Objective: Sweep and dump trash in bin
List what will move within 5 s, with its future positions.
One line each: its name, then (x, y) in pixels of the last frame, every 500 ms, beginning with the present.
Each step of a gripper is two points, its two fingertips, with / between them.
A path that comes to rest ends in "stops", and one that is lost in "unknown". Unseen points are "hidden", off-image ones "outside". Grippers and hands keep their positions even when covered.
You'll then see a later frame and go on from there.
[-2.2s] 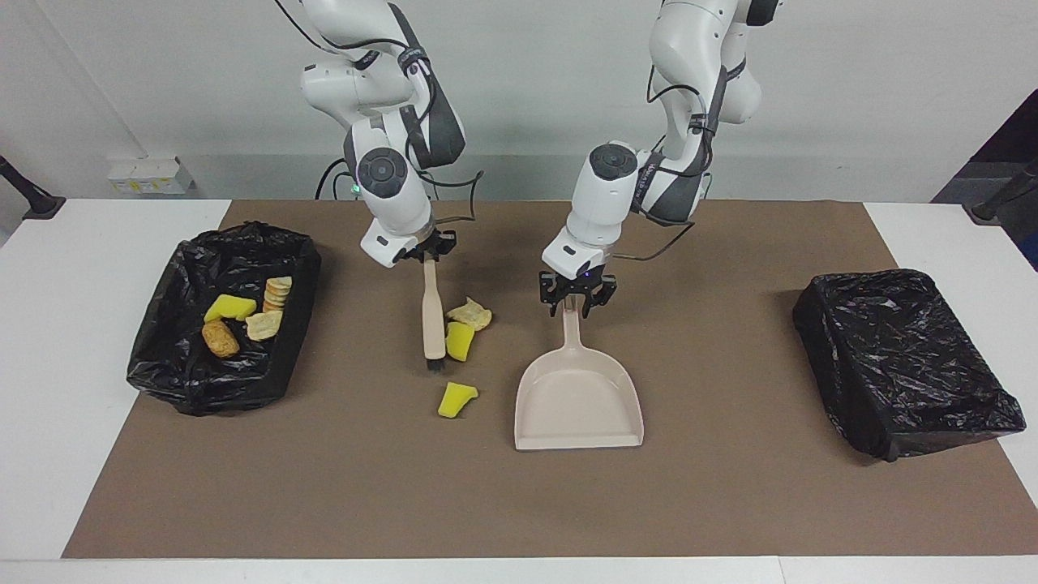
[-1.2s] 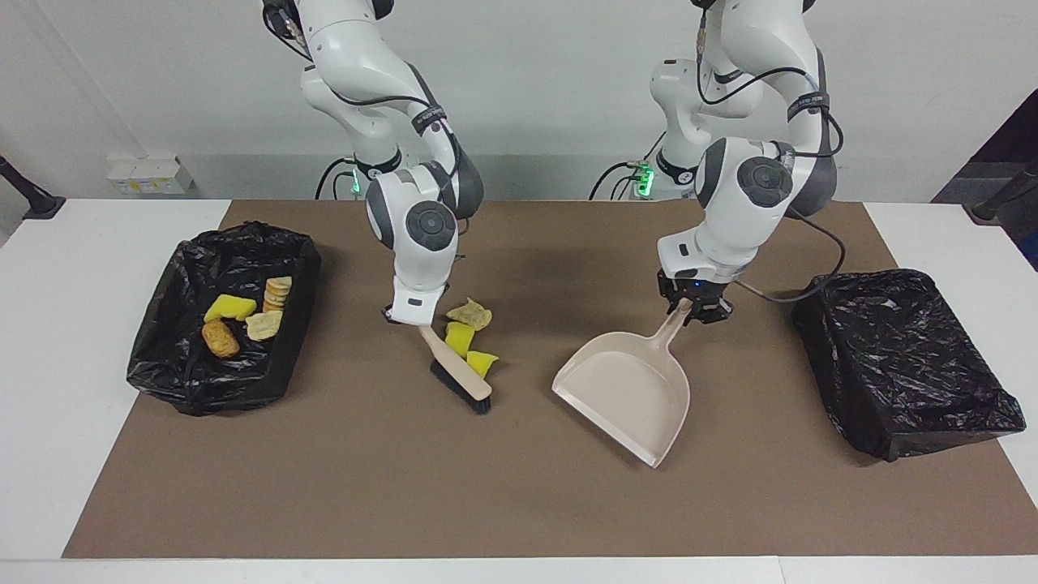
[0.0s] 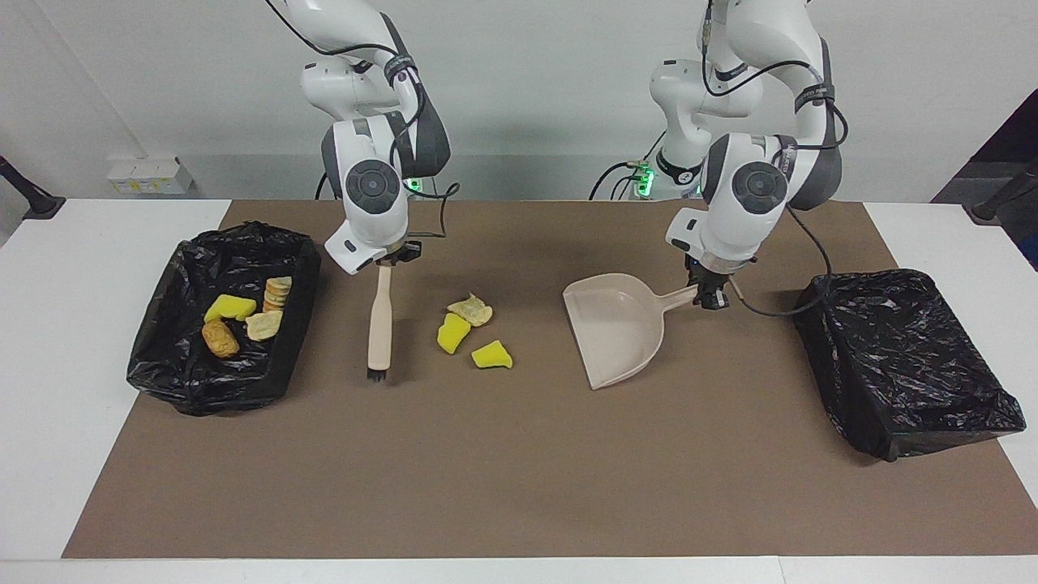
beige hand brush: (379, 321) (459, 313) (512, 302) (523, 299) (493, 308) (506, 345) (546, 311) (517, 290) (481, 272) (520, 269) (547, 270)
beige dustpan: (618, 326) (588, 328) (589, 328) (588, 328) (586, 329) (586, 329) (586, 329) (586, 328) (627, 322) (703, 311) (778, 298)
yellow sponge piece: (452, 333) (481, 329) (537, 329) (557, 335) (564, 342) (564, 342) (588, 338) (589, 337) (631, 333) (708, 322) (786, 309)
yellow sponge piece: (491, 355) (491, 355) (531, 365) (543, 369) (541, 371) (547, 370) (568, 361) (569, 359) (613, 355) (692, 345) (773, 333)
croissant piece: (470, 310) (493, 307) (549, 306) (569, 311) (579, 313) (579, 313) (582, 310) (582, 310) (622, 305) (694, 294) (766, 281)
robot's left gripper: (669, 289)/(675, 302) (661, 290)/(667, 303) (660, 293)/(666, 305) (659, 298)/(664, 310) (659, 298)/(664, 310) (659, 298)/(664, 310) (660, 300)/(665, 312) (664, 303)/(668, 315) (702, 300)/(707, 313) (780, 289)/(788, 303) (888, 265)/(898, 278)
robot's right gripper: (398, 255)/(410, 257) (460, 262)/(471, 263) (526, 252)/(537, 252) (546, 233)/(557, 231) (442, 281)/(454, 276) (482, 295)/(493, 289) (517, 256)/(528, 251) (464, 220)/(477, 217) (464, 206)/(477, 205) (526, 210)/(538, 209) (542, 224)/(553, 224)

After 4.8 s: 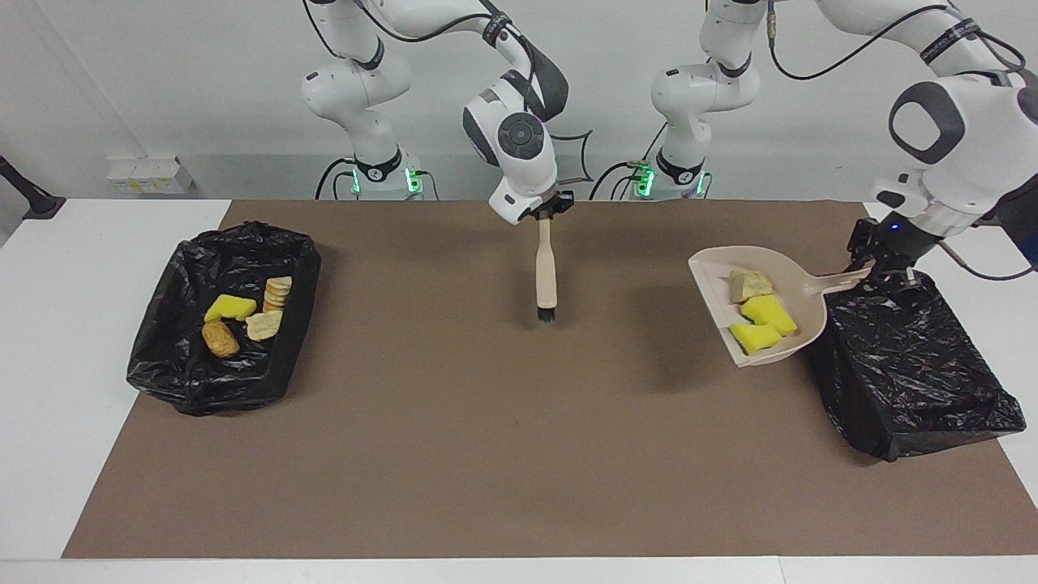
beige dustpan: (761, 302) (810, 291) (890, 293) (927, 304) (941, 318) (974, 327) (990, 319) (960, 311) (878, 320) (758, 350) (672, 389)
yellow sponge piece: (769, 313) (818, 300) (903, 303) (935, 315) (949, 328) (915, 351) (905, 357) stops
yellow sponge piece: (754, 337) (807, 325) (890, 328) (916, 337) (930, 352) (921, 376) stops
croissant piece: (749, 286) (795, 273) (877, 276) (909, 289) (917, 302) (875, 316) (853, 321) stops
robot's left gripper: (853, 276)/(862, 289) (940, 256)/(951, 270) (996, 253)/(1007, 267) outside outside outside outside outside (929, 249)/(945, 263) (801, 267)/(818, 276) (688, 294)/(705, 299)
robot's right gripper: (539, 219)/(551, 218) (542, 226)/(553, 226) (541, 226)/(552, 225) (529, 232)/(564, 228) (461, 278)/(507, 276) (368, 289)/(420, 294) (281, 203)/(337, 216) (211, 184)/(270, 194) (194, 190)/(253, 196) (208, 192)/(268, 197) (207, 192)/(266, 197)

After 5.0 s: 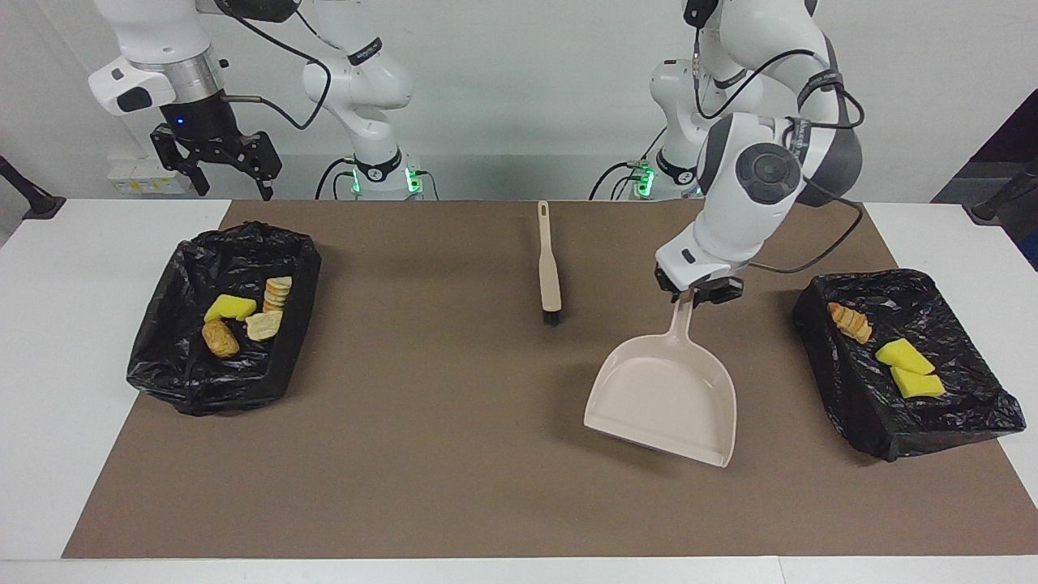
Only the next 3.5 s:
beige dustpan: (665, 393) (600, 413) (562, 415) stops
robot's left gripper: (679, 298)/(696, 303) (586, 329)/(602, 330) (542, 338)/(558, 338) (578, 321)/(624, 317) (664, 321)/(712, 317) (745, 281)/(798, 287) (770, 236)/(826, 246) (786, 222)/(842, 226)
robot's right gripper: (206, 192)/(266, 197) (213, 194)/(272, 198) (215, 195)/(274, 198) (214, 195)/(274, 198) (233, 208)/(291, 209) (238, 216)/(294, 216) (224, 212)/(283, 212) (230, 208)/(289, 208)

